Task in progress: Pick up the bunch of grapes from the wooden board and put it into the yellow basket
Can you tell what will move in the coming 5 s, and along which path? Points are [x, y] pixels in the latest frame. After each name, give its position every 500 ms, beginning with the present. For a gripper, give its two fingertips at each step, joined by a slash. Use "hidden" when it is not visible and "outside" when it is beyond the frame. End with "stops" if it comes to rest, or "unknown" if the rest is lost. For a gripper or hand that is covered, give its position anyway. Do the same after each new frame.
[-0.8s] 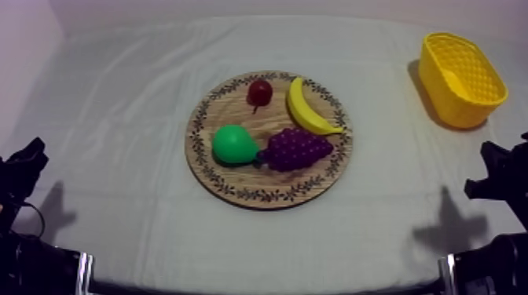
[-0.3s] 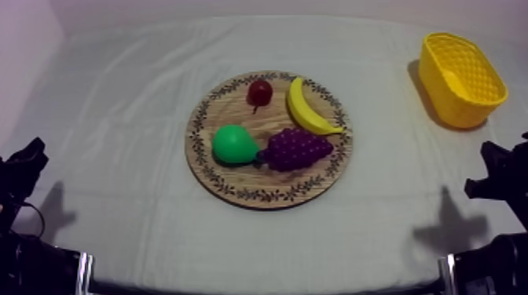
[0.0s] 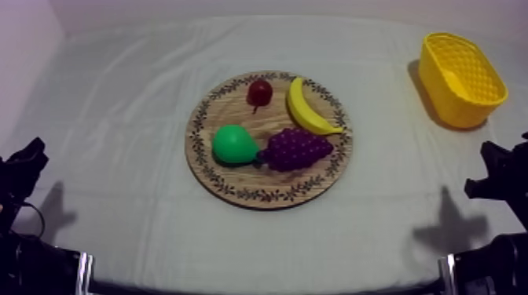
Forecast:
purple bunch of grapes: [297, 149] [297, 149] [297, 149] [297, 149] [297, 149] [297, 149] [297, 149] [321, 110] [346, 70] [370, 31] [439, 21]
robot's right gripper: [483, 145]/[484, 145] [478, 140]/[478, 140] [488, 76]/[488, 76] [416, 41]/[417, 40] [348, 90]/[354, 75] [309, 128]/[324, 82] [295, 152]/[309, 110] [288, 170]/[301, 130] [301, 147]/[311, 119] [357, 60]/[379, 38] [425, 34]/[455, 31]

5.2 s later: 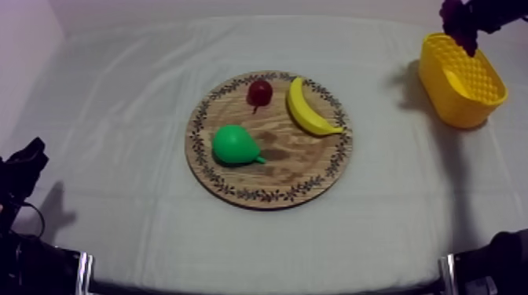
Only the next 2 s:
purple bunch of grapes: [460, 25] [450, 73] [462, 86] stops
robot's right gripper: [439, 32]/[468, 33] [428, 46]/[463, 50] [447, 30]/[478, 35] [478, 42]/[488, 44] [483, 104]/[485, 104]

